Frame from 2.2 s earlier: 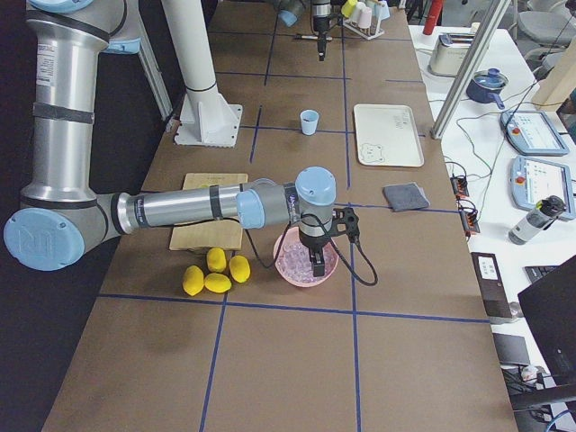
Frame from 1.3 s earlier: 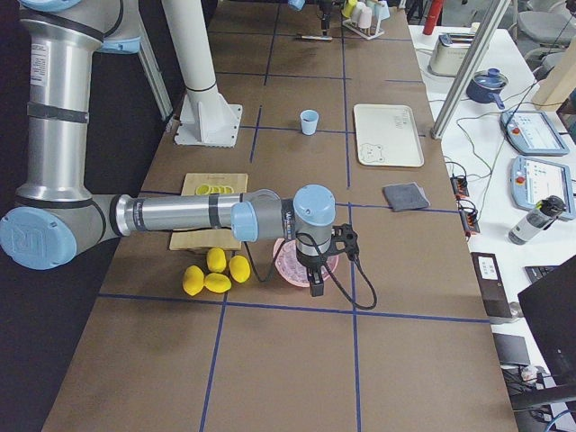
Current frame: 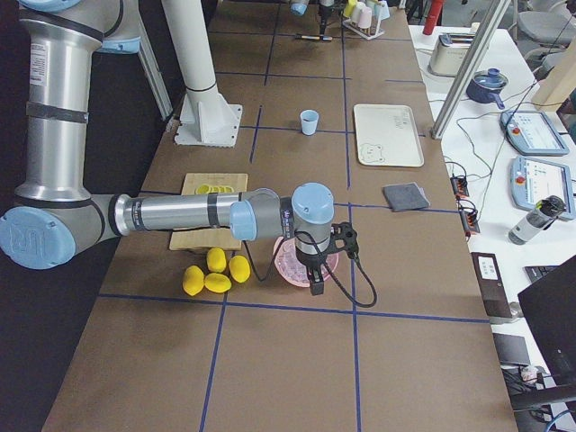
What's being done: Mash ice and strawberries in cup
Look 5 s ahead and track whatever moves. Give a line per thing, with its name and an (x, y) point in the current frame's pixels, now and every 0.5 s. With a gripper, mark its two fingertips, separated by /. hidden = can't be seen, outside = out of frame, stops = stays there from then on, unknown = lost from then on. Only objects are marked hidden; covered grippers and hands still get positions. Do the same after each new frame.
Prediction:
metal muddler with black tip: (314, 38) (314, 38) (314, 38) (315, 37) (315, 37) (314, 46) (313, 57) (312, 67) (317, 81) (317, 89) (314, 93)
robot's left gripper: (324, 34)/(323, 40) (326, 35)/(325, 42) (325, 36)/(324, 43) (325, 38)/(325, 42) (326, 40)/(326, 42) (329, 36)/(327, 37) (321, 49)/(317, 49) (323, 61)/(317, 61) (328, 72)/(322, 74) (328, 76)/(322, 78) (321, 82)/(315, 84)

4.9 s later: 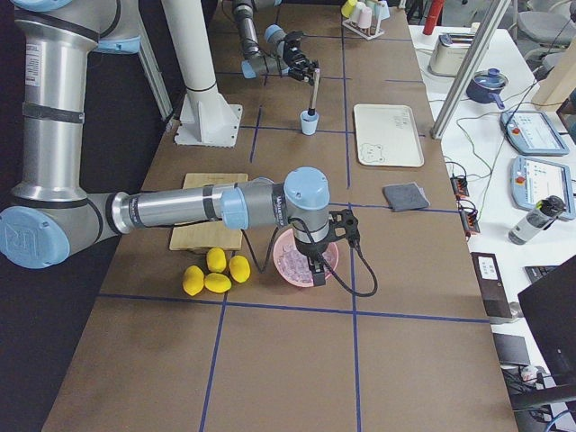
metal muddler with black tip: (314, 92) (312, 96) (310, 100) (308, 104) (310, 97) (312, 90) (323, 81) (337, 71) (335, 54) (334, 38) (326, 33)
robot's left gripper: (322, 81)/(316, 83) (318, 88)/(312, 90) (315, 92)/(310, 94) (315, 92)/(310, 94) (316, 87)/(310, 90) (320, 76)/(314, 78) (334, 65)/(328, 68) (347, 60)/(343, 63) (350, 58)/(347, 62) (351, 36)/(349, 39) (337, 31)/(336, 33)

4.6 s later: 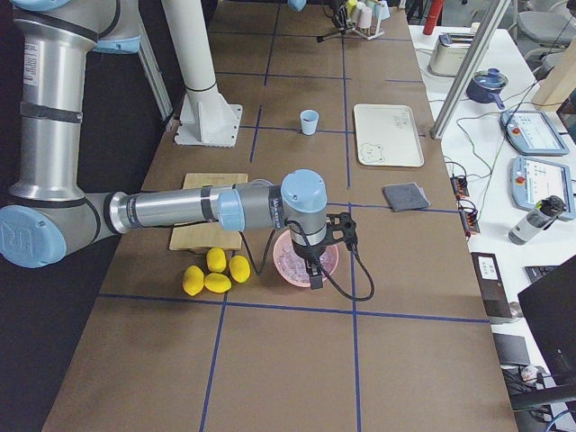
metal muddler with black tip: (334, 34) (324, 33) (315, 32) (312, 33) (312, 34) (313, 35) stops
robot's left gripper: (349, 33)/(347, 35) (333, 31)/(332, 34) (324, 33)/(324, 36) (323, 34)/(323, 38) (323, 36)/(323, 39) (324, 37)/(324, 40) (324, 37)/(324, 41) (324, 35)/(324, 42) (326, 32)/(325, 42) (329, 20)/(328, 29) outside/(328, 2)
robot's right gripper: (310, 254)/(316, 284) (309, 254)/(316, 284) (309, 255)/(315, 285) (308, 255)/(314, 285) (308, 255)/(314, 286) (308, 256)/(313, 286) (308, 256)/(313, 286) (308, 256)/(313, 286) (308, 256)/(314, 286) (306, 258)/(311, 289) (299, 263)/(304, 294)

